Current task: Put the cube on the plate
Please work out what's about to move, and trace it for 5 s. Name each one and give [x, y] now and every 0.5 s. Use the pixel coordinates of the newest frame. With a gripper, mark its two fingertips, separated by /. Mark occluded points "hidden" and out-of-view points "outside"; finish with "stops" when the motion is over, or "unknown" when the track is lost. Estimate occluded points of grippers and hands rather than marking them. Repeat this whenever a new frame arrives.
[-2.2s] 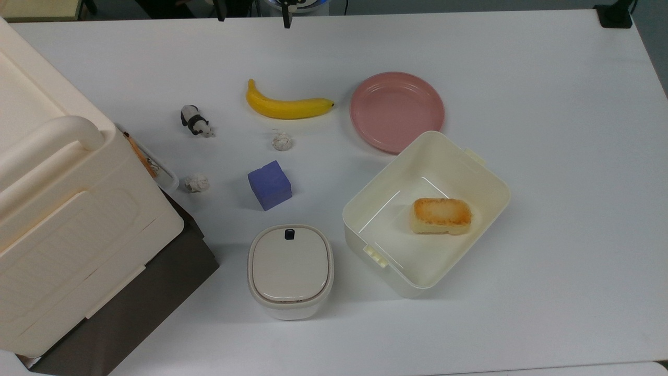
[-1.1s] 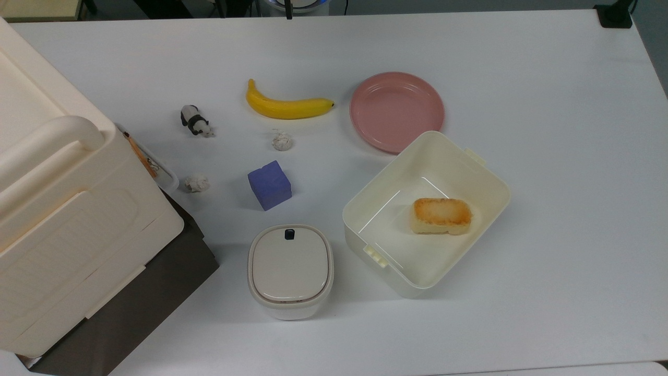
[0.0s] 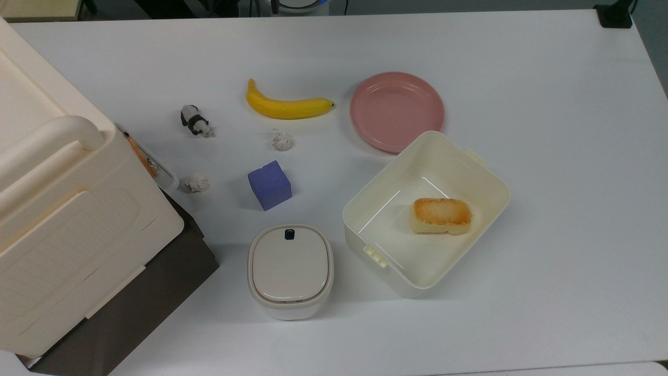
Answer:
black two-finger gripper: [208, 9]/[276, 13] [203, 10]/[270, 13] [212, 23]/[280, 26] [215, 25]/[283, 27] [213, 24]/[281, 27] [215, 38]/[280, 41] [230, 96]/[291, 100] [246, 140]/[300, 147] [247, 158]/[296, 165] [245, 165]/[293, 174] [235, 175]/[282, 190]

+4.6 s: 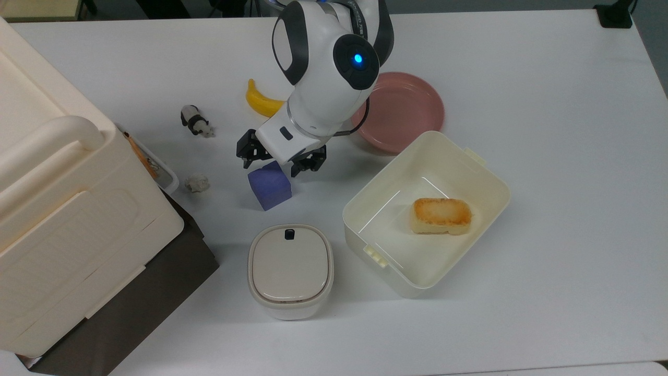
purple cube: [269, 185] [260, 186] [258, 187] [258, 187] [276, 175] [322, 138] [369, 96] [393, 86] [389, 98] [392, 103] [392, 103]
black two-finger gripper: [245, 167]/[292, 176] [233, 177]/[280, 194] [235, 181]/[277, 195] [240, 184]/[277, 194] [259, 171]/[294, 180] [304, 133]/[340, 140] [353, 95]/[387, 97] [379, 76]/[414, 80] [382, 72]/[420, 79] [379, 73]/[419, 80] [344, 52]/[395, 63]

